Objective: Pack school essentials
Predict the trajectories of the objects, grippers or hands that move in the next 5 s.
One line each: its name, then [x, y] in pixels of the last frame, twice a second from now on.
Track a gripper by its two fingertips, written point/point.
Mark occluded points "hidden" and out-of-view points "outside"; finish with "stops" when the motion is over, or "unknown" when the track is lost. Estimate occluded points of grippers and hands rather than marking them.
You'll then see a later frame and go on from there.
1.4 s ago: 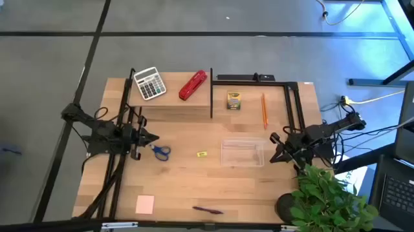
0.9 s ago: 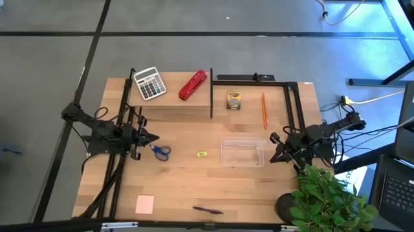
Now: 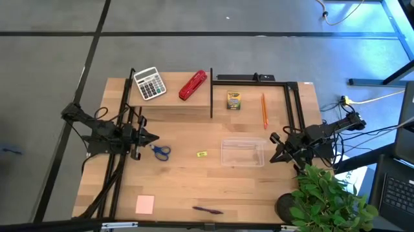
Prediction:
robot's left gripper: [159, 138]/[159, 138] [159, 138]/[159, 138] [159, 138]/[159, 138] [156, 136]/[156, 136] [162, 131]/[162, 131] [168, 135]/[168, 135] [171, 132]/[171, 132] [167, 121]/[167, 121] [165, 134]/[165, 134] [162, 145]/[162, 145] [160, 147]/[162, 150]
robot's right gripper: [270, 162]/[270, 161] [270, 162]/[270, 161] [272, 161]/[272, 160] [270, 138]/[269, 137] [273, 122]/[273, 121] [271, 125]/[271, 124] [271, 124]/[271, 123] [273, 124]/[274, 123] [272, 122]/[272, 121] [270, 121]/[270, 120] [269, 120]/[269, 119]

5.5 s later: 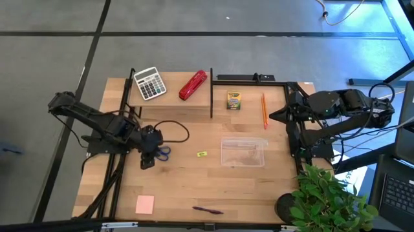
robot's left gripper: [160, 151]/[160, 156] [160, 157]/[160, 161] [163, 160]/[163, 164] [163, 160]/[163, 165] [163, 159]/[164, 163] [163, 159]/[163, 163] [163, 161]/[163, 161] [164, 161]/[164, 161] [172, 158]/[172, 158] [181, 155]/[181, 155] [185, 152]/[185, 152]

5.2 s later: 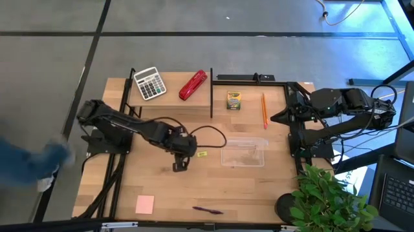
blue-handled scissors: hidden hidden hidden hidden hidden [242, 157] [242, 158] [241, 159] [239, 160] [236, 160] [232, 158]
clear plastic pencil box: [243, 152] [243, 152] [243, 152] [243, 152] [243, 152] [243, 152] [243, 152] [243, 152] [241, 152] [237, 151] [232, 150]
robot's left gripper: [188, 153]/[188, 153] [205, 157]/[205, 157] [208, 158]/[208, 158] [218, 169]/[218, 169] [237, 167]/[237, 167] [245, 173]/[245, 173] [246, 170]/[246, 170] [246, 172]/[246, 172] [243, 173]/[243, 173] [242, 172]/[242, 172] [237, 170]/[237, 170]

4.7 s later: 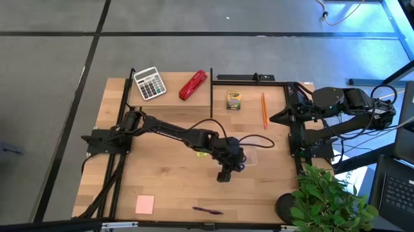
blue-handled scissors: [235, 159] [231, 158] [232, 151] [232, 150] [232, 149] hidden hidden hidden hidden hidden hidden
clear plastic pencil box: [235, 151] [229, 149] [228, 148] [227, 148] [227, 148] [226, 146] [225, 144] stops
robot's left gripper: [240, 170]/[240, 171] [236, 170]/[236, 170] [238, 162]/[238, 162] [236, 156]/[236, 156] [239, 156]/[239, 156] [240, 160]/[240, 160] [238, 158]/[238, 158] [238, 159]/[238, 159] [238, 158]/[238, 160] [238, 156]/[238, 159] [239, 152]/[239, 156]

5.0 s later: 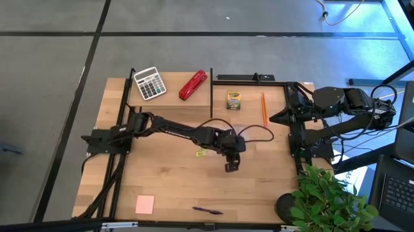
robot's left gripper: [239, 152]/[239, 156] [244, 139]/[245, 143] [229, 134]/[230, 138] [212, 147]/[213, 152] [198, 159]/[200, 163] [198, 146]/[200, 151] [199, 124]/[201, 129] [203, 103]/[205, 106] [206, 93]/[208, 97] stops
robot's right gripper: [269, 120]/[269, 120] [269, 121]/[269, 120] [272, 128]/[272, 127] [271, 130]/[271, 129] [268, 133]/[267, 132] [253, 127]/[253, 126] [242, 116]/[243, 115] [234, 104]/[234, 103] [234, 98]/[234, 98] [235, 95]/[236, 94] [233, 98]/[234, 98]

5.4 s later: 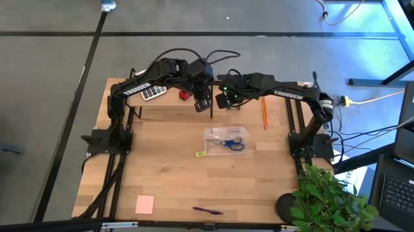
robot's right gripper: [231, 99]/[232, 98] [231, 97]/[241, 93] [230, 99]/[243, 96] [230, 101]/[243, 99] stops

